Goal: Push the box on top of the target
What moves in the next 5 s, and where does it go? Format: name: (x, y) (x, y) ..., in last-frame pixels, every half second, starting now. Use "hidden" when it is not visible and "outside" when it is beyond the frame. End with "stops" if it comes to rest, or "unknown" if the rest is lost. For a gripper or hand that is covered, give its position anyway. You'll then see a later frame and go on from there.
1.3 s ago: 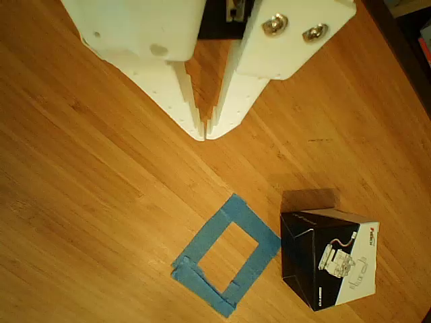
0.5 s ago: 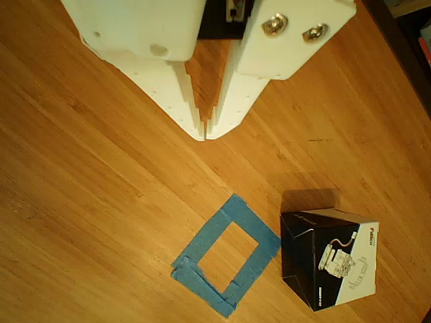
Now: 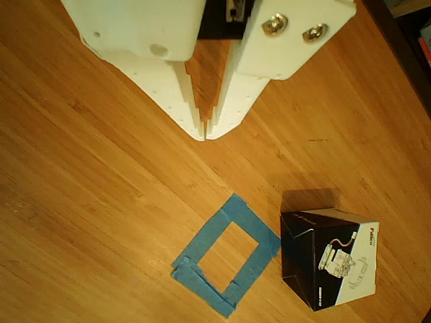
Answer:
black and white servo box: (327, 256) (311, 241) (296, 225) (280, 209) (266, 196) (232, 178) (197, 142) (187, 113) (179, 100) (167, 92) (168, 73)

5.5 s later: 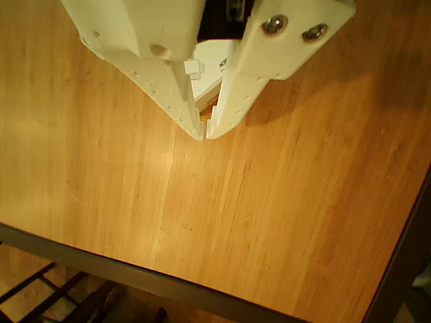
black and white servo box: (182, 61) (178, 51) (180, 53) (192, 67) (194, 66) (207, 66) (220, 68) (222, 66) (228, 65) (237, 69) (250, 69)

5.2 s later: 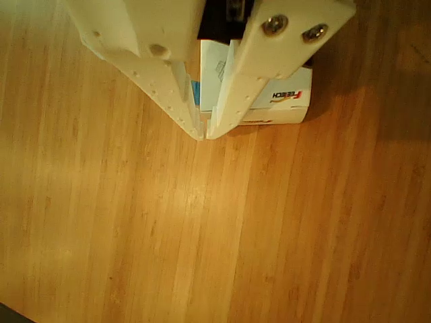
black and white servo box: (254, 69) (255, 64) (248, 53) (221, 59) (184, 87) (149, 110) (131, 145) (133, 169) (135, 193) (146, 191) (148, 187)

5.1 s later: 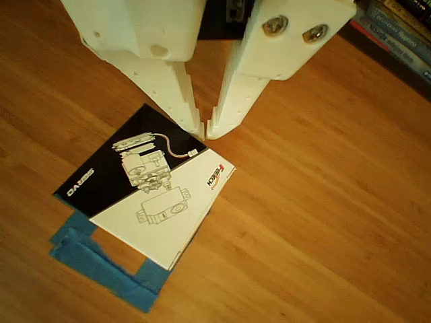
black and white servo box: (147, 186) (146, 185) (136, 186) (126, 179) (126, 172) (123, 171) (124, 199) (144, 226) (170, 225) (183, 212) (179, 205)

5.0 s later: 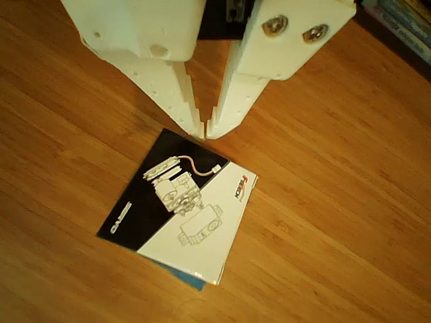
black and white servo box: (179, 205) (141, 197) (119, 172) (115, 165) (110, 161) (90, 162) (118, 157) (154, 153) (162, 150) (159, 152) (155, 155)

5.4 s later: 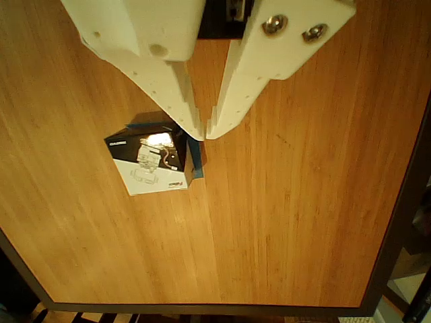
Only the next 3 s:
black and white servo box: (152, 157) (145, 157) (139, 198) (127, 236) (125, 239) (123, 241) (122, 242)

